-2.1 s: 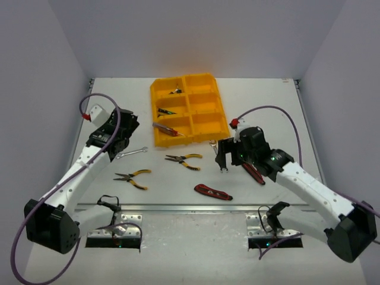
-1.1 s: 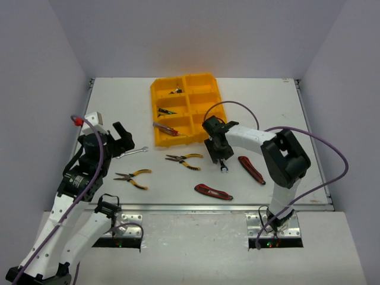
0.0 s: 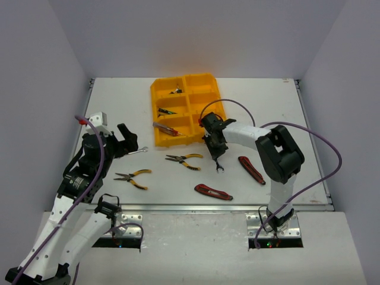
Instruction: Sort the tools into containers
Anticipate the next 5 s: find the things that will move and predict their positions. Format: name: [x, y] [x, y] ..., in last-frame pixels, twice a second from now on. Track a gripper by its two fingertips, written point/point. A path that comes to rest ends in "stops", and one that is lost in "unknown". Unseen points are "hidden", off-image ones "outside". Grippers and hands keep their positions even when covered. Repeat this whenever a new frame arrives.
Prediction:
silver wrench: [214, 155] [219, 160] [222, 161] [218, 147] [209, 123] [207, 114] [206, 125] stops
robot's left gripper: [113, 141]/[135, 136] [113, 141]/[135, 136] [113, 141]/[135, 136] [113, 141]/[135, 136] [113, 141]/[135, 136] [113, 141]/[136, 137] [112, 144]/[134, 137] [118, 155]/[133, 139] [125, 159]/[131, 143] [132, 161]/[136, 150] [131, 158]/[133, 153]
robot's right gripper: [215, 158]/[216, 158] [219, 164]/[220, 163] [222, 163]/[223, 162] [225, 158]/[226, 157] [211, 125]/[212, 124] [209, 114]/[210, 113] [205, 122]/[213, 105] [210, 120]/[229, 113] [218, 147]/[237, 145] [220, 151]/[238, 149] [221, 150]/[239, 147]

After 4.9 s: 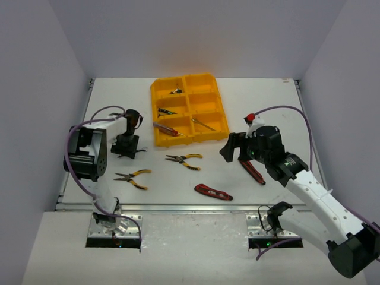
silver wrench: [132, 153] [131, 153] [129, 142] [166, 108] [196, 106] [208, 113] [209, 119] [207, 123] stops
robot's left gripper: [132, 158]/[134, 151] [131, 155]/[131, 155] [127, 146]/[127, 145] [163, 110]/[163, 110] [200, 107]/[200, 107] [210, 114]/[211, 114] [208, 117]/[208, 118] [198, 102]/[213, 112] [148, 125]/[170, 125] [133, 142]/[155, 143] [133, 142]/[154, 144]
robot's right gripper: [221, 151]/[239, 148] [220, 150]/[238, 147] [217, 153]/[233, 149] [223, 145]/[241, 141] [231, 148]/[251, 142] [232, 149]/[251, 144] [232, 149]/[251, 144] [232, 149]/[252, 144] [241, 171]/[260, 164] [247, 167]/[250, 165] [230, 114]/[235, 110]

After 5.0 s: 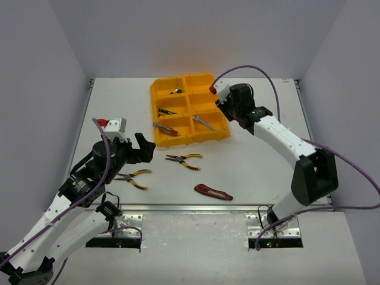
red utility knife: [213, 192] [213, 192] [213, 192] [213, 192] [213, 192] [213, 190] [213, 186] hidden hidden hidden [198, 97]
robot's left gripper: [132, 142]/[154, 144] [132, 143]/[154, 145] [131, 143]/[153, 144] [128, 142]/[150, 143] [123, 142]/[145, 142] [121, 142]/[143, 141] [121, 142]/[143, 141] [121, 142]/[143, 141] [123, 142]/[145, 142] [123, 142]/[145, 142] [116, 143]/[139, 139]
robot's right gripper: [227, 111]/[232, 107] [198, 88]/[200, 83] [197, 103]/[200, 93] [201, 101]/[216, 86] [209, 193]/[220, 178] [208, 196]/[215, 186] [207, 181]/[210, 175] [206, 101]/[209, 96] [197, 96]/[198, 91] [196, 103]/[199, 84] [194, 92]/[207, 75]

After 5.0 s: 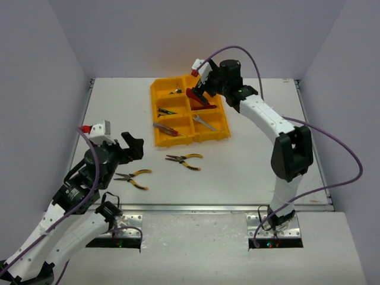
yellow-handled pliers: [185, 160] [185, 160] [185, 160] [185, 160] [182, 164] [177, 144] [189, 73] [201, 74] [202, 76] [198, 83] [198, 83]
robot's left gripper: [119, 142]/[141, 140] [100, 149]/[121, 138] [100, 148]/[121, 137] [105, 144]/[126, 135] stops
robot's right gripper: [195, 93]/[205, 75] [187, 135]/[200, 124] [186, 168]/[193, 160] [191, 168]/[193, 165] [189, 174]/[189, 174] [185, 158]/[185, 158] [195, 82]/[195, 82] [206, 80]/[206, 80] [206, 82]/[206, 82] [199, 84]/[202, 79] [193, 79]/[206, 65]

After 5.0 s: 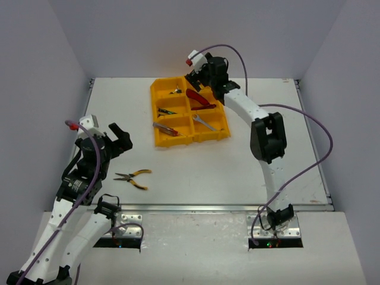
yellow-handled pliers: [134, 178] [134, 178] [134, 178] [134, 178] [132, 180] [140, 184] [139, 172] [146, 148] hidden hidden [201, 78]
robot's left gripper: [105, 143]/[127, 135] [86, 150]/[106, 136] [76, 154]/[94, 138] [78, 153]/[97, 138] [79, 151]/[98, 137] [80, 150]/[99, 136] [80, 150]/[99, 136] [80, 150]/[99, 136] [85, 148]/[105, 135] [91, 145]/[112, 134] [94, 144]/[115, 134]
robot's right gripper: [193, 79]/[206, 65] [147, 152]/[157, 132] [143, 194]/[148, 180] [137, 189]/[140, 184] [135, 188]/[136, 186] [144, 188]/[144, 188] [144, 178]/[144, 178] [157, 146]/[157, 146] [203, 76]/[203, 76] [204, 78]/[204, 77] [204, 81]/[204, 81]

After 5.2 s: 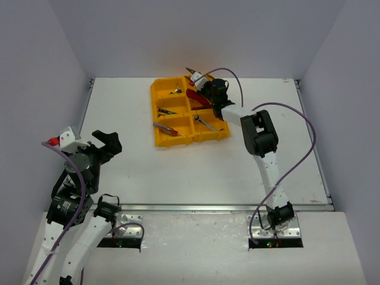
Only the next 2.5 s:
robot's left gripper: [94, 144]/[115, 134] [94, 144]/[115, 134] [94, 144]/[115, 134] [97, 142]/[119, 132] [99, 147]/[121, 137] [102, 145]/[123, 137]
robot's right gripper: [203, 83]/[204, 83] [200, 85]/[202, 83] [198, 84]/[209, 73] [220, 86]/[241, 79] [249, 146]/[272, 144] [257, 152]/[279, 153]

